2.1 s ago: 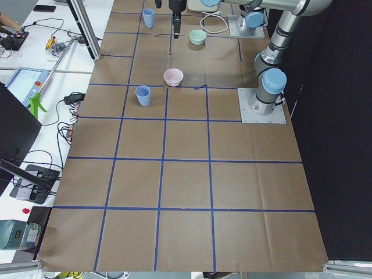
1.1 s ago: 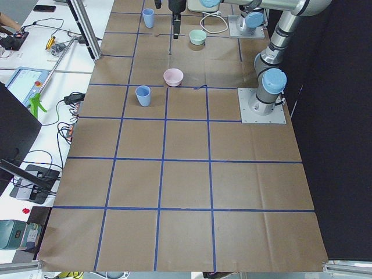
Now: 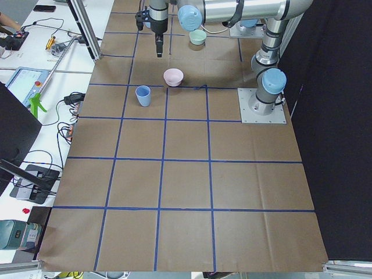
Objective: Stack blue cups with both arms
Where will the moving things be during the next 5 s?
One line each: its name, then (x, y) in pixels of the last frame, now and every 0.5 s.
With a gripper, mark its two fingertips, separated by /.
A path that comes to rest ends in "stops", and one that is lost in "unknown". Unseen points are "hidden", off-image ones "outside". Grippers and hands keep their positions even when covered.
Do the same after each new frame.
blue cup: (144, 96) (144, 96) (144, 96) (144, 96) (145, 95) (147, 84) (149, 68) (151, 52) stops
right gripper: (159, 57)/(160, 53) (154, 70)/(155, 66) (149, 84)/(149, 79) (144, 94)/(145, 90) (145, 92)/(145, 90) (147, 80)/(147, 78) (150, 64)/(150, 62) (153, 48)/(153, 46) (152, 45)/(153, 43) (152, 43)/(152, 40) (158, 38)/(159, 35)

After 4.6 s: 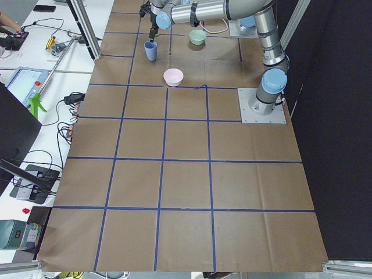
blue cup: hidden hidden (148, 2) (146, 17) (146, 29) (147, 34) (149, 39) (150, 41) (150, 42) stops
left gripper: outside outside outside outside (148, 23)/(149, 22) (149, 28)/(150, 27) (151, 32)/(152, 31) outside outside outside outside
right gripper: (152, 42)/(152, 40) (160, 37)/(160, 34) (168, 32)/(169, 29) (172, 33)/(172, 30) (174, 35)/(174, 32) stops

